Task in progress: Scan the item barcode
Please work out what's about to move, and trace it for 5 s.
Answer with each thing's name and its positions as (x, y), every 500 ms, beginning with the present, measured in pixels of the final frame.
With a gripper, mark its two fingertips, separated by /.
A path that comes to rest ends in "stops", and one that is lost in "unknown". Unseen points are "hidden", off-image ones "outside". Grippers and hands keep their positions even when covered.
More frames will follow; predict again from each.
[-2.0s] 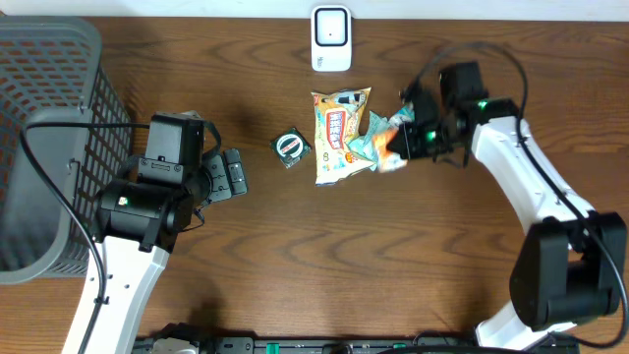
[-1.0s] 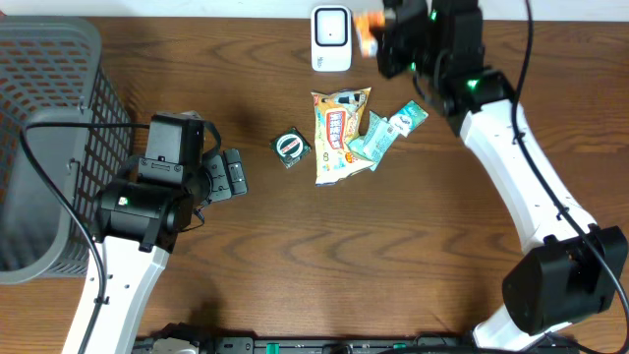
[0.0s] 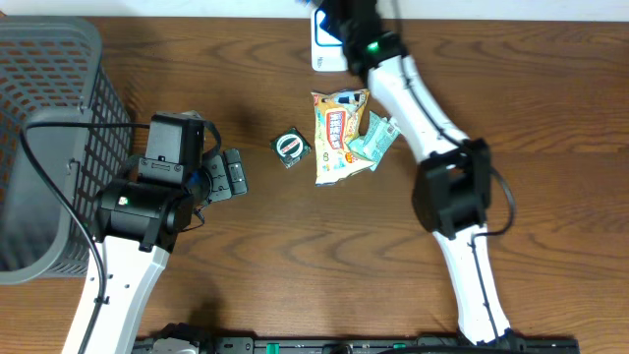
robot's right gripper: outside (341, 13)/(341, 13) (354, 14)/(354, 14) outside (601, 62)/outside (562, 66)/(609, 72) (529, 86)/(542, 88) (548, 84)/(548, 84) (544, 98)/(544, 98) (587, 119)/(587, 119) (593, 67)/(595, 67)

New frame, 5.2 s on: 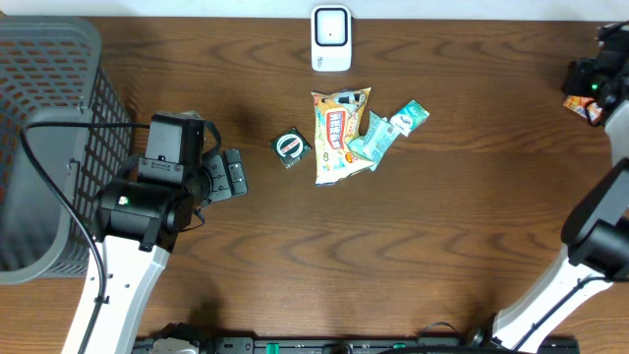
small orange tissue pack: (582, 105) hidden hidden (604, 105) hidden (604, 105) stops
robot's right gripper: (573, 63)/(574, 63) (561, 91)/(563, 92) (605, 118)/(605, 118) (537, 69)/(565, 82) (461, 73)/(476, 84) (405, 76)/(432, 91) (418, 93)/(443, 108) (411, 107)/(427, 122) (407, 114)/(420, 127) (407, 123)/(407, 123) (411, 113)/(411, 113)

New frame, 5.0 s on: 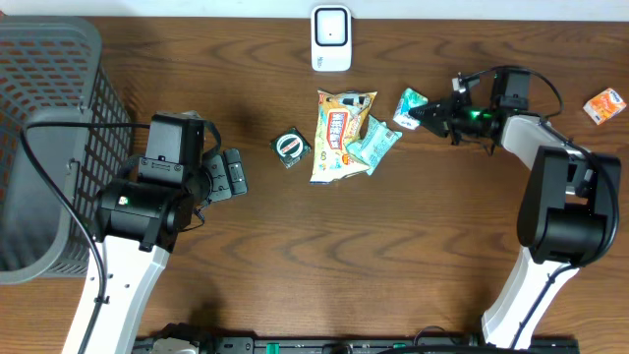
small teal tissue pack: (410, 108) (385, 95) (374, 100) (374, 100) (353, 99) (351, 72) (363, 32) hidden hidden hidden hidden
robot's right gripper: (411, 113)/(411, 113) (387, 102)/(387, 102) (376, 106)/(376, 106) (376, 106)/(376, 106) (351, 108)/(351, 108) (373, 72)/(373, 72) (377, 31)/(377, 31) outside (345, 17)/(345, 17) (346, 26)/(346, 26) (366, 17)/(366, 17)

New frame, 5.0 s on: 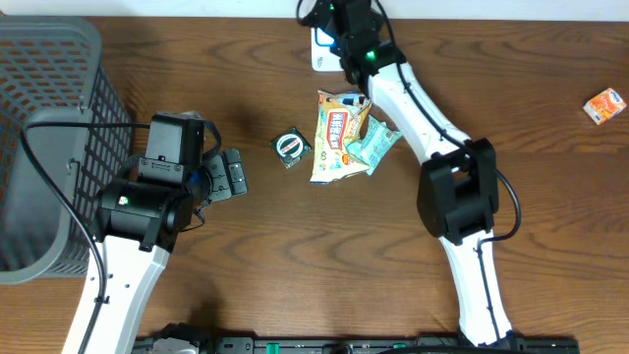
small teal tissue pack: hidden hidden (576, 114) (586, 128) stops
robot's right gripper: (361, 17)/(361, 17) (522, 35)/(522, 35) (592, 83)/outside (535, 84)/(577, 99) (422, 99)/(448, 112) (365, 130)/(396, 135) (351, 141)/(384, 138) (353, 145)/(385, 140) (365, 166)/(393, 161) (372, 154)/(398, 148) (366, 142)/(391, 137)

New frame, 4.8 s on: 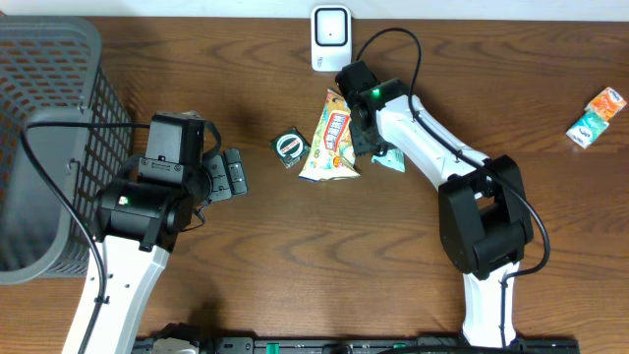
pale green wipes packet: (386, 147) (384, 149) (374, 167) (389, 160) (396, 157) (396, 157) (396, 157) (396, 157) (395, 158) (394, 158) (390, 157)
robot's right gripper: (366, 143)/(393, 138) (373, 159)/(393, 155) (362, 176)/(381, 169) (381, 169)/(407, 163) (399, 167)/(426, 164) (410, 141)/(454, 147) (409, 154)/(435, 173) (408, 145)/(424, 167) (398, 149)/(414, 172) (403, 151)/(415, 167) (403, 158)/(408, 164)

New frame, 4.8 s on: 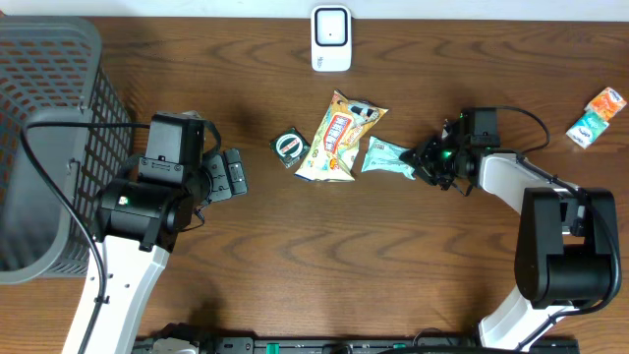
pale green wipes packet: (393, 158) (386, 155) (381, 136) (372, 116) (362, 120) (362, 120) (365, 128) (391, 139) (442, 153) hidden (436, 184)
robot's right gripper: (403, 158)/(408, 165) (398, 152)/(398, 152) (398, 125)/(398, 125) (380, 113)/(380, 113) (376, 114)/(376, 114) (376, 114)/(377, 114) (379, 122)/(379, 122) (399, 135)/(399, 135) (453, 147)/(453, 147) (458, 169)/(464, 168) (387, 178)/(412, 169)

